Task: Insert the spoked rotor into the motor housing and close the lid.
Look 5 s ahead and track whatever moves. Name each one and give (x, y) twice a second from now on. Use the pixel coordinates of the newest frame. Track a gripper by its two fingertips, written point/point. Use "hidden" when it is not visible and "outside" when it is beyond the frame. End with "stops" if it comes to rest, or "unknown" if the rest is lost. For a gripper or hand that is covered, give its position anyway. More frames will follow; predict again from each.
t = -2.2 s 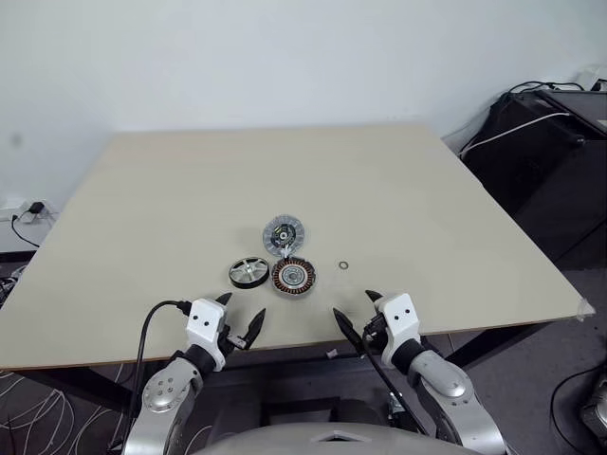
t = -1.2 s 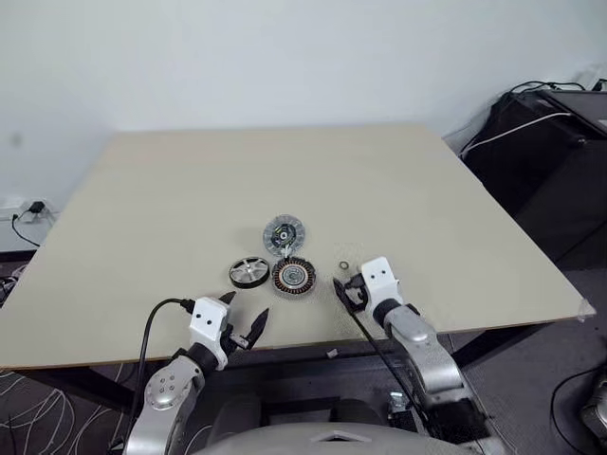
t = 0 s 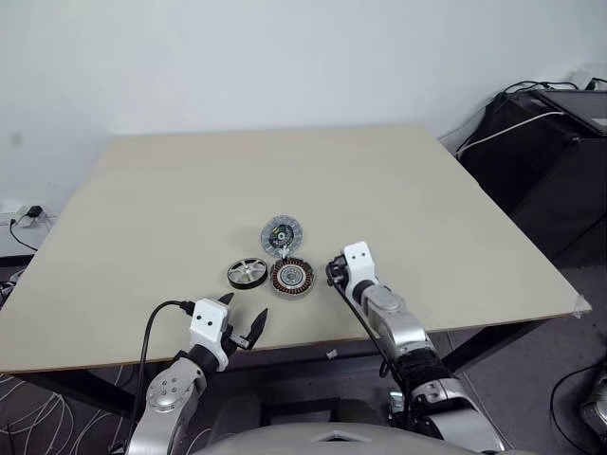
spoked rotor: (248, 273) (248, 273) (248, 273) (248, 273) (248, 273) (248, 273) (248, 273) (248, 273) (249, 272) (251, 268) (253, 261)
left gripper: (233, 293)/(267, 307) (235, 292)/(268, 306) (234, 294)/(268, 308) (234, 293)/(268, 308) (233, 291)/(267, 305) (226, 289)/(258, 297) (222, 279)/(246, 268) (225, 276)/(242, 264) (229, 274)/(238, 260) (240, 272)/(245, 260) (246, 271)/(249, 264)
right gripper: (333, 265)/(340, 260) (299, 268)/(304, 265) (284, 273)/(289, 270) (281, 275)/(290, 269) (277, 276)/(290, 267) (274, 270)/(284, 261) (295, 265)/(299, 263) (298, 265)/(302, 262) (301, 265)/(305, 262) stops

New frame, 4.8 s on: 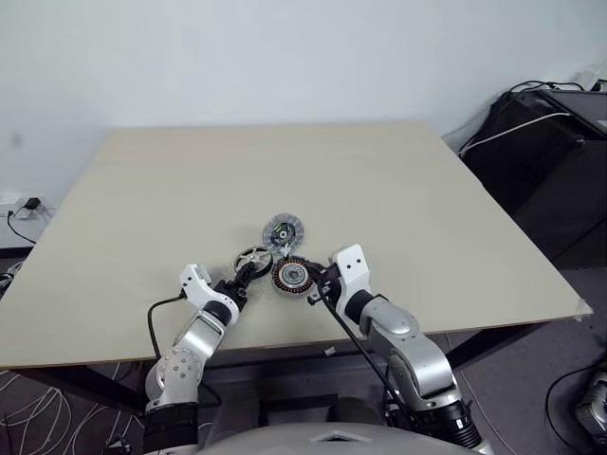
spoked rotor: (253, 263) (253, 259) (236, 231) (289, 255) (294, 268) (292, 270) stops
left gripper: (249, 270)/(253, 263) (242, 272)/(244, 267) (224, 251)/(226, 247) (274, 274)/(273, 269) (280, 286)/(278, 282) (280, 285)/(278, 281) (271, 274)/(276, 266) (238, 280)/(249, 282) (248, 283)/(252, 283) (252, 288)/(256, 288) (256, 286)/(260, 286)
right gripper: (303, 264)/(307, 262) (307, 266)/(311, 264) (307, 270)/(311, 267) (307, 270)/(311, 267) (316, 283)/(319, 281) (317, 283)/(320, 281) (317, 283)/(320, 281) (310, 276)/(313, 273) (293, 264)/(297, 261) (284, 276)/(291, 268) (285, 296)/(299, 269)

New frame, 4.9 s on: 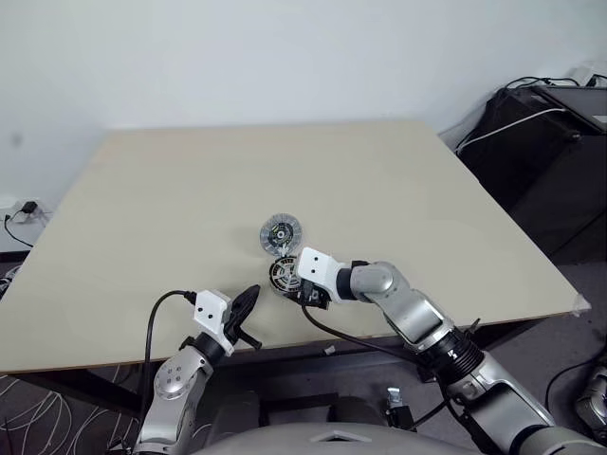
spoked rotor: (291, 273) (291, 273) (293, 273) (305, 268) (314, 273) hidden (306, 281) (309, 281) (309, 281) (310, 276) (316, 269)
motor housing with copper coils: (292, 277) (292, 277) (293, 277) (304, 272) (312, 278) (311, 279) (307, 282) (309, 283) (309, 283) (309, 279) (312, 272)
round grey motor lid: (282, 235) (282, 235) (284, 235) (313, 231) (340, 244) (340, 252) (334, 251) (337, 251) (338, 251) (345, 258) (355, 271)
left gripper: (256, 285)/(260, 285) (257, 287)/(261, 287) (259, 289)/(263, 289) (261, 289)/(265, 289) (263, 291)/(267, 292) (264, 295)/(267, 296) (265, 295)/(269, 296) stops
right gripper: (284, 294)/(298, 268) (293, 305)/(303, 270) (298, 298)/(304, 264) (301, 290)/(313, 259) (301, 289)/(314, 261) (282, 284)/(298, 258) (291, 307)/(305, 275) (309, 320)/(320, 282) (320, 307)/(328, 273) (317, 299)/(324, 267) (306, 290)/(315, 261)

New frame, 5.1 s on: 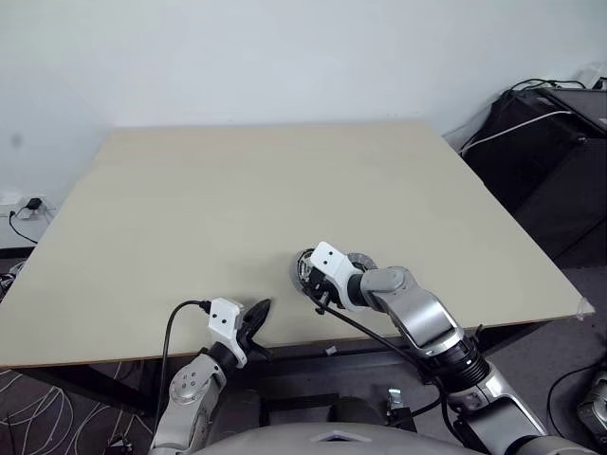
spoked rotor: (317, 267) hidden hidden (302, 271) (300, 270) (299, 270) hidden hidden hidden hidden hidden
motor housing with copper coils: (312, 271) (306, 273) (302, 274) stops
round grey motor lid: (357, 273) (347, 265) (339, 259) (340, 260) (338, 259) (312, 263) (299, 271) stops
right gripper: (303, 288)/(313, 260) (277, 286)/(291, 262) (243, 264)/(258, 246) (381, 252)/(398, 237) (358, 271)/(363, 266) (316, 262)/(321, 258) (294, 265)/(299, 262) (290, 283)/(301, 268) (287, 282)/(306, 252) (289, 281)/(307, 253) (290, 277)/(307, 254)

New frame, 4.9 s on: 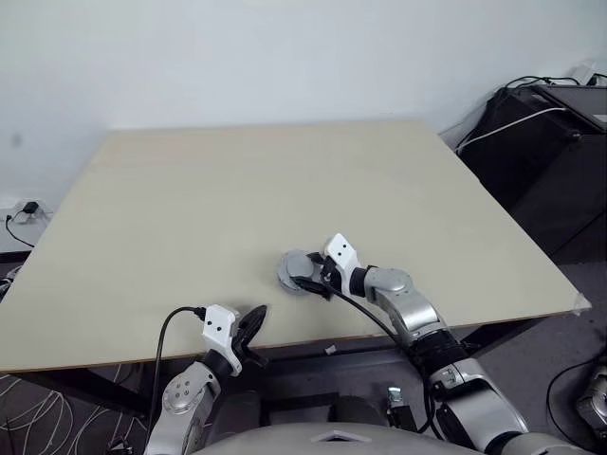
left gripper: (264, 304)/(267, 306) (266, 305)/(269, 306) (265, 306)/(269, 307) (265, 305)/(269, 305) (264, 307)/(268, 308) (264, 306)/(267, 308) (236, 275)/(240, 275) (255, 238)/(259, 240) (274, 252)/(277, 255) (283, 260)/(285, 263) (285, 263)/(287, 265)

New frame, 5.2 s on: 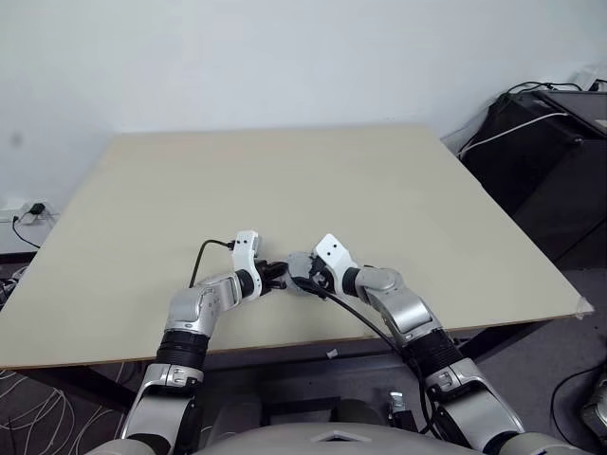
right gripper: (291, 278)/(309, 255) (300, 268)/(322, 248) (310, 264)/(331, 252) (315, 273)/(324, 283) (316, 269)/(326, 282) (307, 268)/(321, 285) (305, 267)/(320, 286) (298, 269)/(313, 288) (298, 263)/(313, 285) (296, 268)/(312, 288) (302, 270)/(314, 286)

